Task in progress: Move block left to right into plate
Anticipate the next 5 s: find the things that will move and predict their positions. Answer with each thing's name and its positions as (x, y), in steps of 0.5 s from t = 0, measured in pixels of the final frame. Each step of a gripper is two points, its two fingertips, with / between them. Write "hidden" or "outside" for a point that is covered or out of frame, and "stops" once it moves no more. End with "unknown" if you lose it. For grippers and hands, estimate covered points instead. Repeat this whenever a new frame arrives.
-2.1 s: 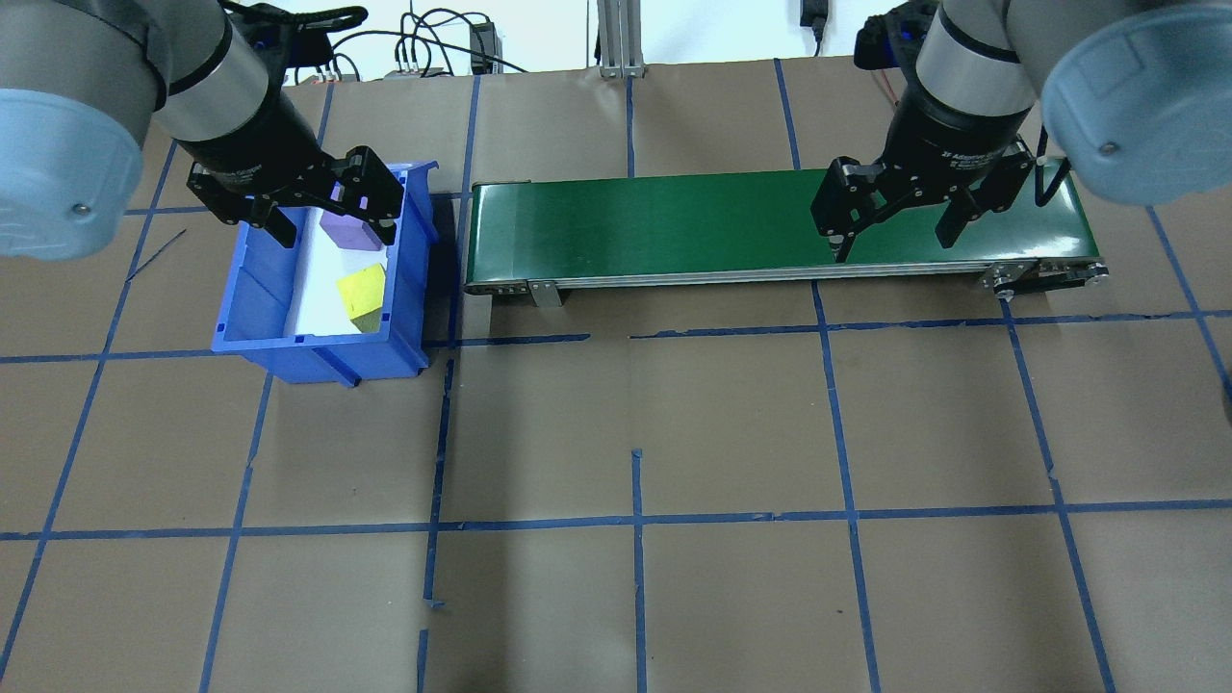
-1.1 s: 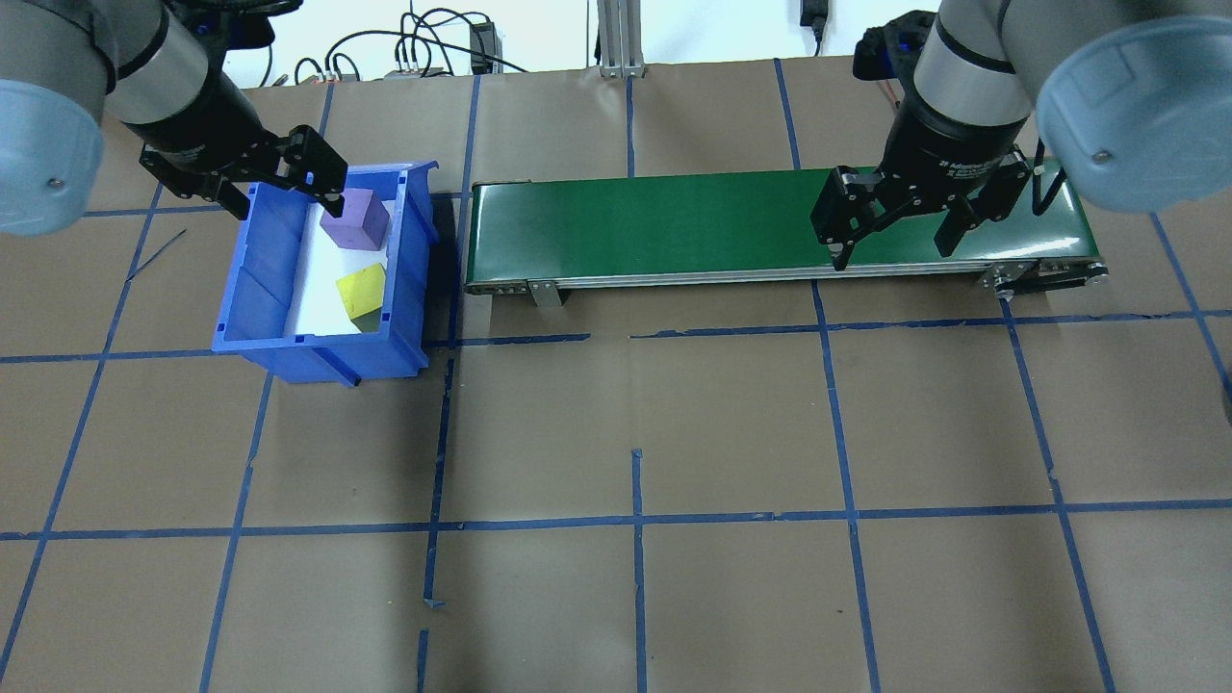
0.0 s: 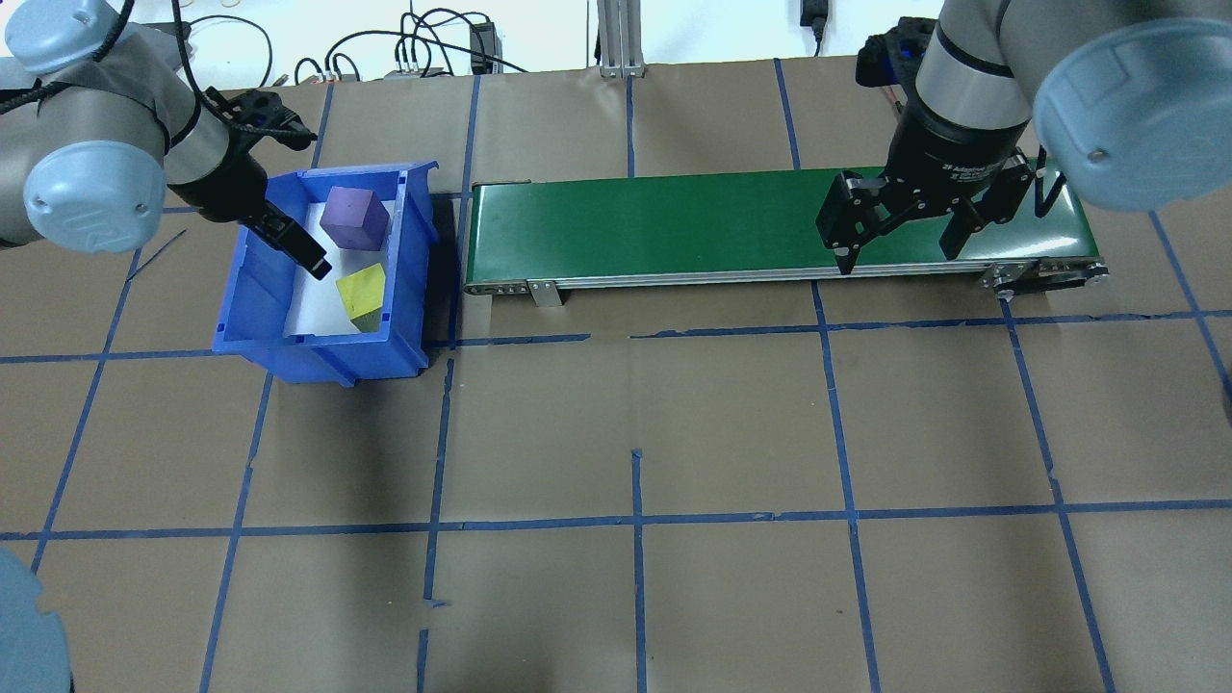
yellow cube: (366, 296) (366, 296) (366, 296) (366, 296) (366, 296) (366, 296) (366, 296) (366, 296) (360, 284) (332, 230) (298, 164)
robot's left gripper: (275, 237)/(321, 269) (302, 272)/(344, 301) (316, 282)/(357, 310) (321, 279)/(361, 307) (326, 278)/(365, 306) (334, 284)/(372, 311) (337, 291)/(375, 318) (347, 299)/(371, 316) (339, 282)/(363, 299) (296, 228)/(325, 248) (272, 143)/(308, 165)
robot's right gripper: (844, 265)/(941, 252) (852, 254)/(951, 243) (854, 251)/(953, 240) (859, 254)/(959, 243) (866, 239)/(967, 226) (861, 245)/(961, 231) (855, 255)/(952, 242) (847, 260)/(941, 250) (871, 258)/(907, 254) (890, 252)/(891, 252) (885, 243)/(891, 242)

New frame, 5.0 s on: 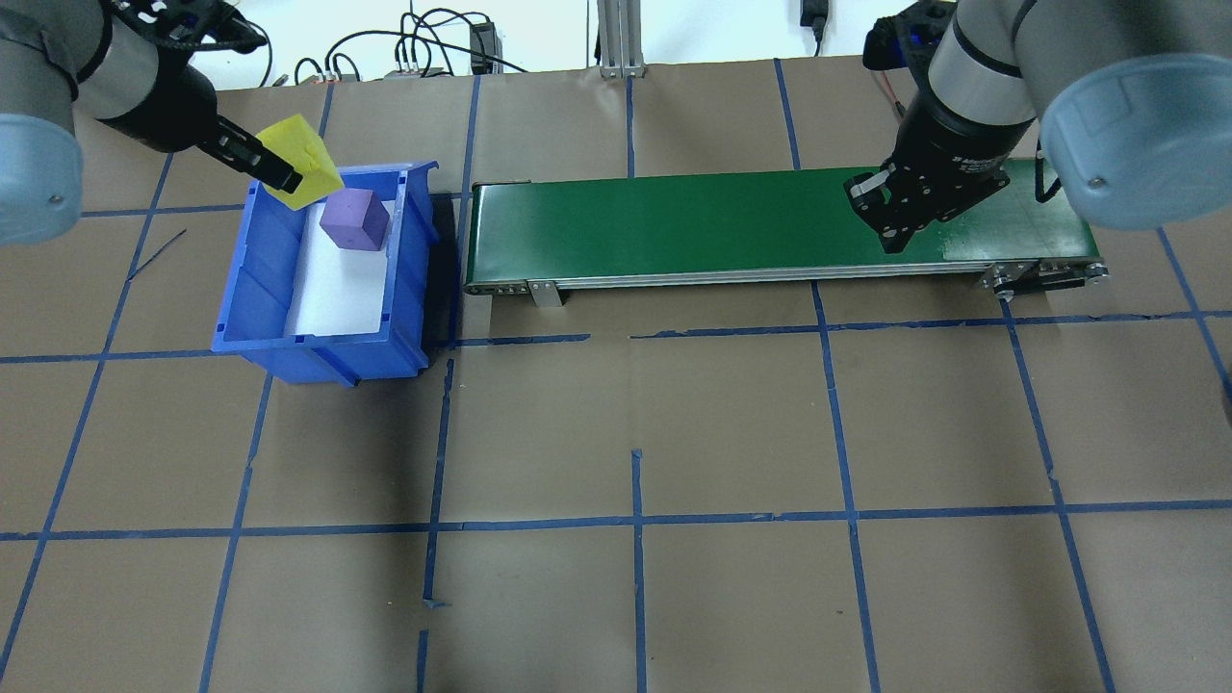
yellow cube: (296, 162) (423, 144) (485, 180) (506, 206) (524, 206) (562, 204) (588, 202) (609, 202) (632, 201) (657, 200) (686, 199)
purple cube: (354, 219) (354, 219) (354, 219) (354, 219) (354, 219) (354, 219) (354, 219) (354, 219) (354, 219) (339, 189) (363, 142)
robot's left gripper: (275, 142)/(312, 164) (398, 143)/(432, 164) (433, 165)/(488, 196) (430, 159)/(487, 189) (372, 127)/(434, 159) (290, 147)/(351, 175) (298, 180)/(354, 205) (312, 201)/(368, 219) (342, 218)/(367, 224) (327, 188)/(352, 194) (335, 102)/(365, 113)
robot's right gripper: (881, 244)/(895, 241) (855, 255)/(929, 244) (853, 257)/(936, 245) (847, 255)/(942, 242) (854, 253)/(948, 241) (912, 220)/(1001, 225) (939, 189)/(1019, 210) (938, 180)/(1012, 201) (956, 191)/(1027, 214) (955, 175)/(1021, 202) (948, 163)/(1010, 191)

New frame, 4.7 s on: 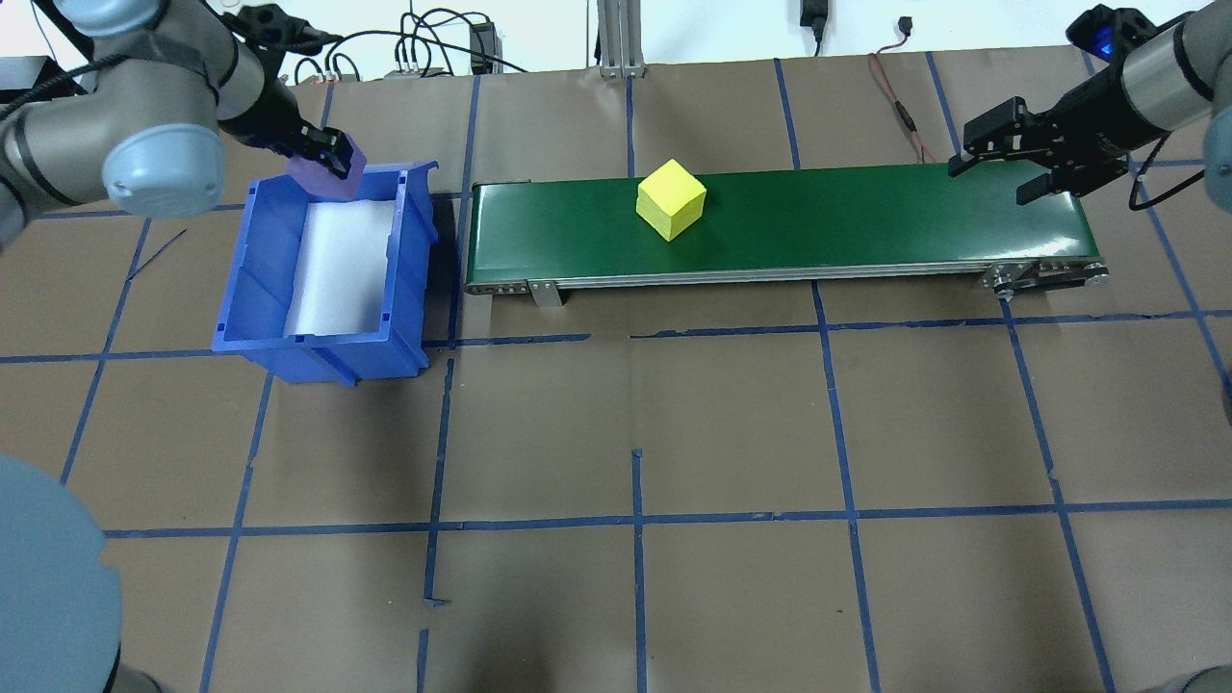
yellow cube: (670, 200) (701, 198) (728, 198) (744, 196) (772, 195) (800, 194) (826, 193) (848, 192) (875, 191) (900, 191) (912, 191)
purple cube: (327, 166) (396, 121) (467, 152) (493, 195) (529, 199) (563, 200) (588, 198) (607, 198) (636, 197) (663, 196) (679, 195)
robot's left gripper: (310, 136)/(338, 145) (381, 112)/(410, 123) (444, 144)/(485, 160) (460, 176)/(519, 200) (426, 153)/(492, 180) (312, 197)/(393, 227) (310, 226)/(394, 243) (278, 209)/(367, 223) (260, 216)/(354, 224) (264, 212)/(359, 217) (271, 228)/(364, 232)
robot's right gripper: (951, 167)/(1014, 195) (940, 152)/(999, 181) (926, 147)/(980, 173) (908, 152)/(956, 167) (912, 157)/(959, 173) (918, 157)/(966, 178) (912, 168)/(960, 186) (909, 165)/(957, 182) (896, 171)/(946, 184) (886, 185)/(936, 196) (894, 203)/(947, 212)

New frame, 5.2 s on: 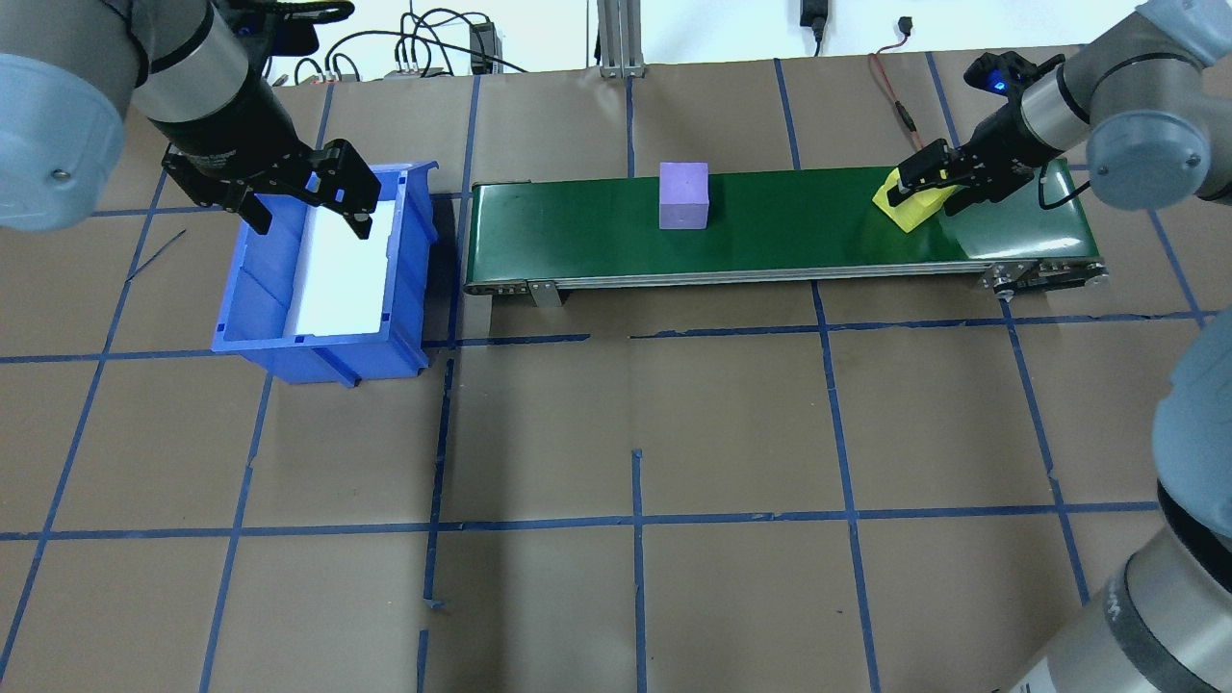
yellow cube: (914, 191) (944, 185) (962, 181) (985, 182) (1024, 193) hidden hidden hidden hidden hidden hidden
purple cube: (683, 194) (714, 194) (745, 193) (771, 192) (799, 190) (825, 189) (849, 188) (877, 187) (902, 186) (920, 185) (949, 184)
robot's right gripper: (902, 210)/(950, 217) (950, 210)/(957, 210) (969, 208)/(972, 207) (985, 211)/(988, 211) (1084, 252)/(1088, 252) outside outside outside outside outside outside

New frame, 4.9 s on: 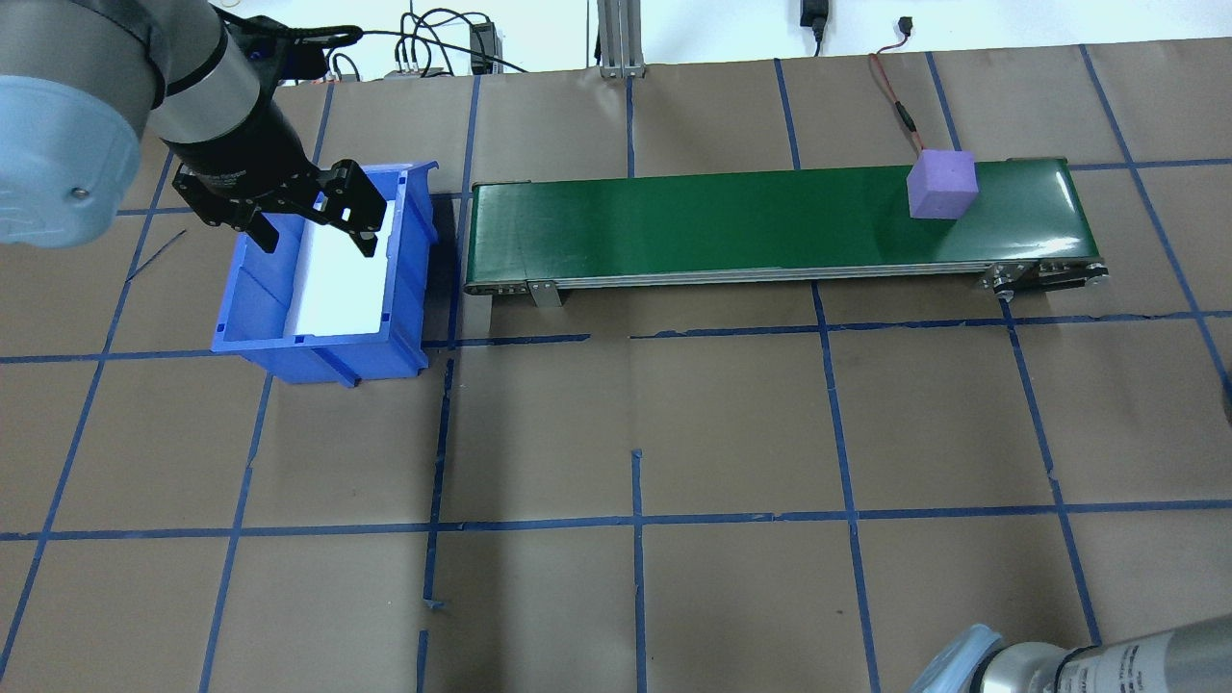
purple cube: (941, 185) (973, 183) (1001, 182) (1021, 181) (1053, 179) (1078, 177) (1082, 175) (1118, 198) (1194, 260) hidden hidden
robot's right gripper: outside (1167, 236)/(1223, 243) (1109, 161)/(1162, 182) (1090, 145)/(1147, 174) (1080, 150)/(1135, 178) (1066, 162)/(1099, 180) (1074, 176)/(1078, 177) (1107, 193)/(1113, 194) (1212, 273)/(1222, 273) outside outside

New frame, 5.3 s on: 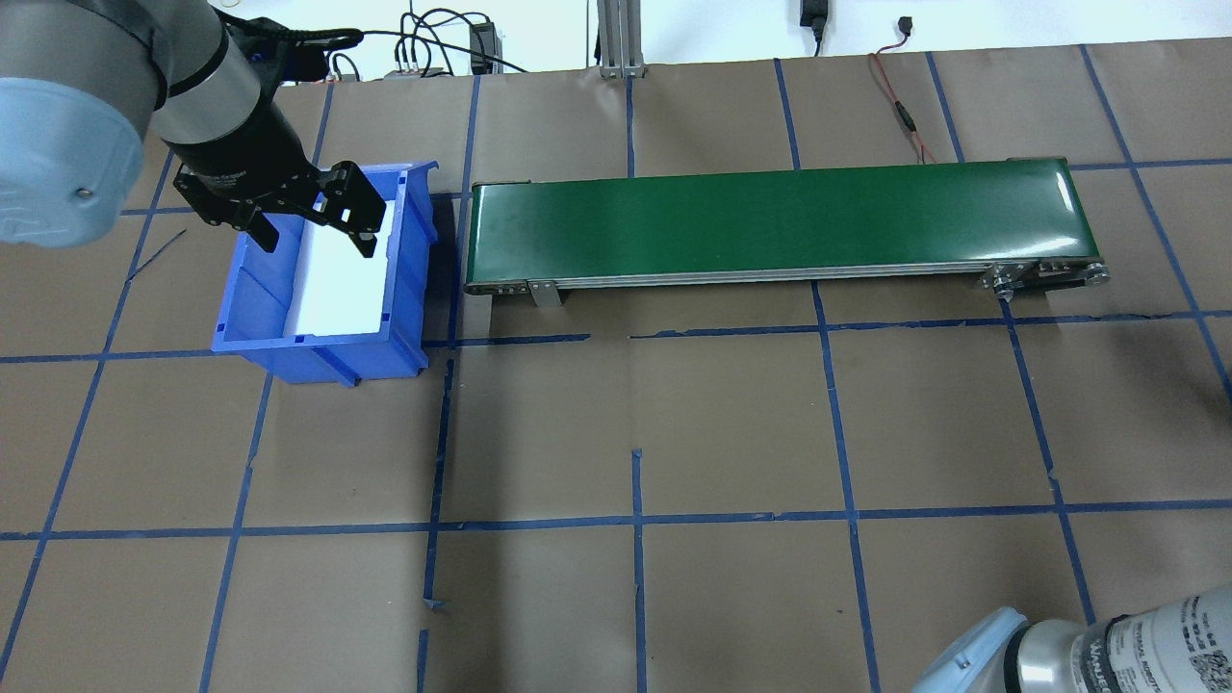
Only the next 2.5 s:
robot's right gripper: outside outside (1163, 246)/outside (996, 231)/(1085, 230) (893, 204)/(981, 190) (874, 195)/(965, 185)

